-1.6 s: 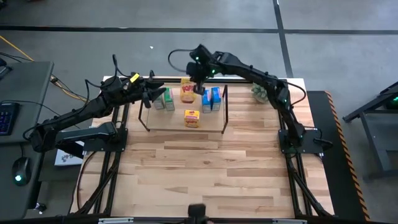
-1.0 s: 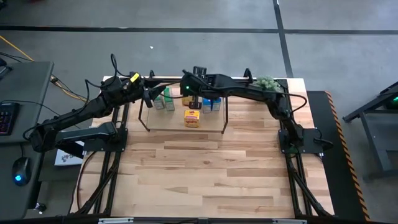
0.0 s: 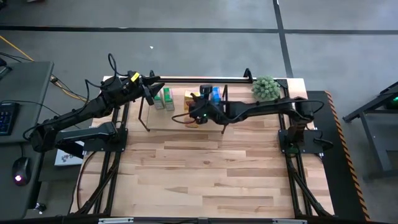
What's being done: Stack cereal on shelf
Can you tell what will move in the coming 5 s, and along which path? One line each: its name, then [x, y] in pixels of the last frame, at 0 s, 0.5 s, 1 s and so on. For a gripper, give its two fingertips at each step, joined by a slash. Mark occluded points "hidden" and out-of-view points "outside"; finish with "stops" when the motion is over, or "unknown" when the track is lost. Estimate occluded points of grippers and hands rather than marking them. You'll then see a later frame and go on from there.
robot's left gripper: [160, 77]/[164, 82] [160, 77]/[164, 82] [160, 76]/[164, 82] [160, 76]/[164, 83] [160, 76]/[164, 82] [163, 82]/[166, 88] [167, 92]/[166, 96] [165, 113]/[165, 113] [158, 121]/[158, 121] [156, 134]/[156, 134] [160, 126]/[160, 126]
robot's right gripper: [194, 96]/[194, 96] [193, 101]/[193, 101] [192, 104]/[192, 101] [192, 106]/[192, 100] [192, 105]/[192, 99] [204, 94]/[206, 88] [214, 92]/[214, 90] [214, 84]/[214, 84] [214, 84]/[214, 84] [214, 85]/[214, 85] [218, 100]/[218, 100]

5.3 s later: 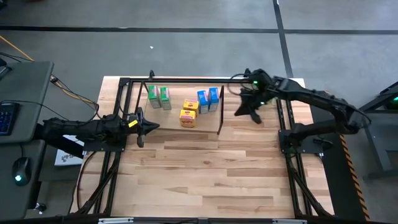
robot's right gripper: [233, 114]/[233, 114] [240, 119]/[240, 119] [240, 130]/[240, 130] [241, 132]/[241, 132] [244, 137]/[244, 137] [253, 130]/[253, 130] [251, 132]/[251, 132] stops

